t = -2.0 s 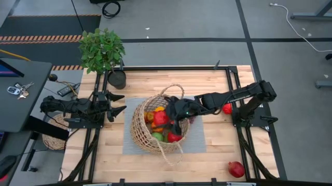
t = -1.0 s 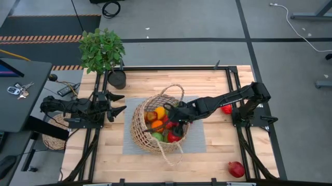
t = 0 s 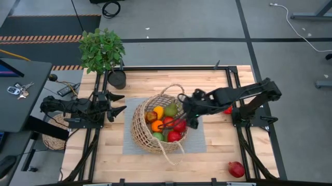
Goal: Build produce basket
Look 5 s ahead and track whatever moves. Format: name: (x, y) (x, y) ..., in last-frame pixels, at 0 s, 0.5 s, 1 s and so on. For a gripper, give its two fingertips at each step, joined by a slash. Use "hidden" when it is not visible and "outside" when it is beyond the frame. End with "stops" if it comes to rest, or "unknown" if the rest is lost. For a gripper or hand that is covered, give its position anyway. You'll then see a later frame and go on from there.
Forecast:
red-yellow mango: (226, 106) (226, 106) (226, 106) (226, 106) (226, 106) (225, 106) (225, 105) (220, 103) (208, 94) (191, 90) (176, 99)
robot's right gripper: (184, 118)/(188, 104) (201, 111)/(209, 101) (216, 109)/(227, 101) (220, 107)/(231, 100) (222, 109)/(232, 101) (221, 109)/(230, 102) (219, 108)/(226, 101) (218, 107)/(224, 100) (205, 95)/(212, 89) (189, 89)/(191, 78) (174, 105)/(174, 92)

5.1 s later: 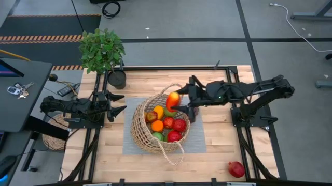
red-yellow mango: (173, 102) (170, 111) (164, 114) (158, 118) (163, 125) (166, 128) stops
robot's right gripper: (171, 107)/(172, 94) (167, 118)/(166, 104) (162, 120)/(157, 113) (160, 122)/(154, 112) (160, 117)/(156, 104) (187, 134)/(183, 117) (205, 154)/(206, 140) (218, 168)/(225, 155) (229, 175)/(238, 163) (235, 178)/(241, 164) (239, 178)/(244, 164)

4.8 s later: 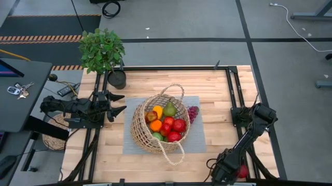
dark red pomegranate: (240, 171) (240, 169) (223, 157) (206, 144) (195, 131) (185, 115) (183, 111) (175, 109) (171, 111) (172, 114) (170, 116)
robot's right gripper: (238, 178)/(244, 164) (238, 176)/(241, 163) (218, 166)/(222, 153) (208, 152)/(210, 138) (197, 140)/(196, 123) (187, 123)/(188, 104) (186, 116)/(185, 106) (179, 109)/(175, 105) (173, 116)/(167, 105) (179, 120)/(173, 107) (185, 119)/(179, 105)

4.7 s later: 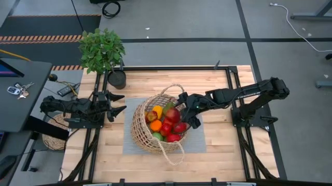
dark red pomegranate: (173, 115) (168, 116) (165, 117) stops
purple grape bunch: hidden hidden (192, 114) (193, 114) (193, 115) (193, 115) (193, 115) (192, 113) (192, 110) (193, 101) (193, 97)
robot's right gripper: (180, 122)/(174, 108) (191, 116)/(185, 102) (191, 117)/(188, 106) (192, 120)/(189, 109) (192, 123)/(189, 113) (193, 122)/(189, 112) (192, 122)/(190, 112) (193, 118)/(191, 111) (194, 115)/(193, 109) (196, 106)/(196, 101) (196, 100)/(194, 94)

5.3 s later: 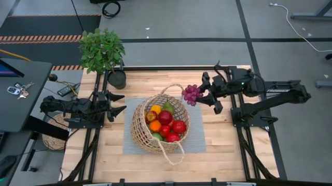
purple grape bunch: (192, 95) (172, 117) (168, 127) (168, 130) stops
robot's right gripper: (192, 100)/(190, 93) (173, 120)/(171, 114) (171, 131)/(168, 123) (181, 118)/(179, 106) (194, 114)/(194, 103) (207, 114)/(205, 103) (208, 114)/(206, 105) (205, 109)/(205, 100) stops

